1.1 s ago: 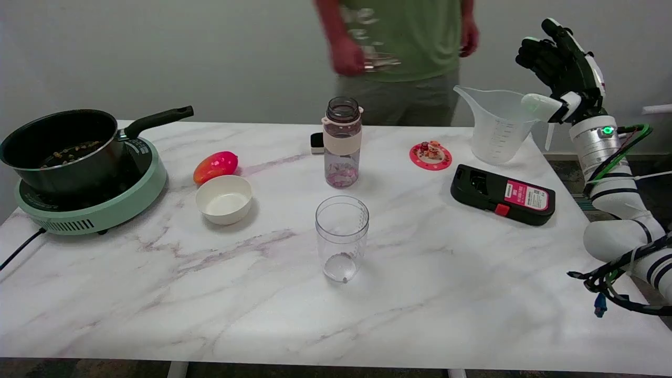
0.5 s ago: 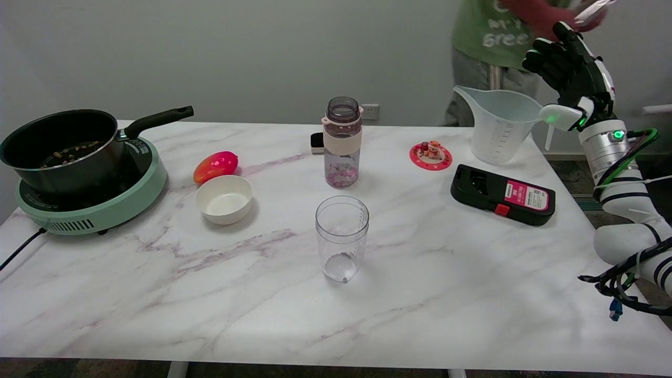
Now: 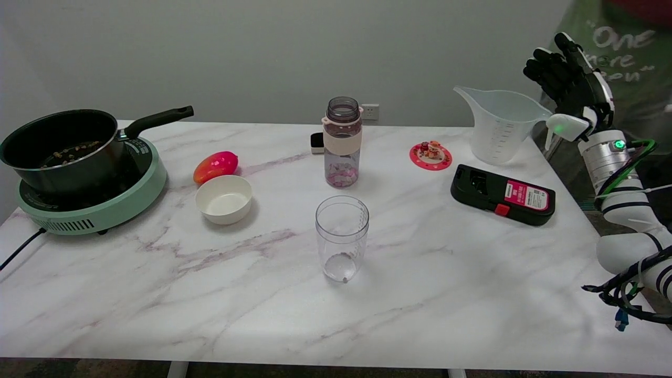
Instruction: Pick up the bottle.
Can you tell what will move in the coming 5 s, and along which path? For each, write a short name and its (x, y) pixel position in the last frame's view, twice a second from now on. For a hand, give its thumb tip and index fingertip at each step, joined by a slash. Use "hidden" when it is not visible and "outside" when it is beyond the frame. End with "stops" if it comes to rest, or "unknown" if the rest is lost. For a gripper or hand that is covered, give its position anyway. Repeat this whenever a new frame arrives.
black and white robot hand: (548, 123)/(558, 35) (533, 127)/(520, 29) (477, 120)/(455, 41) (444, 134)/(424, 65) (416, 144)/(404, 88) (397, 150)/(387, 96) (383, 154)/(376, 103) (371, 157)/(368, 108) (361, 156)/(363, 107) (353, 157)/(359, 106) (346, 158)/(355, 105)

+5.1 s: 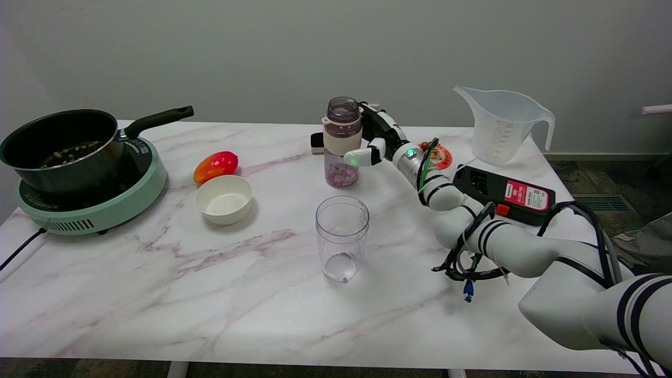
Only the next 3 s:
pink translucent bottle: (342, 143) (342, 143) (343, 144) (346, 145) (348, 144) (350, 138) (357, 123)
black and white robot hand: (344, 159)/(354, 105) (340, 161)/(348, 108) (331, 162)/(342, 113) (329, 159)/(338, 118) (330, 157)/(339, 117) (332, 150)/(341, 110) (339, 137)/(348, 95)

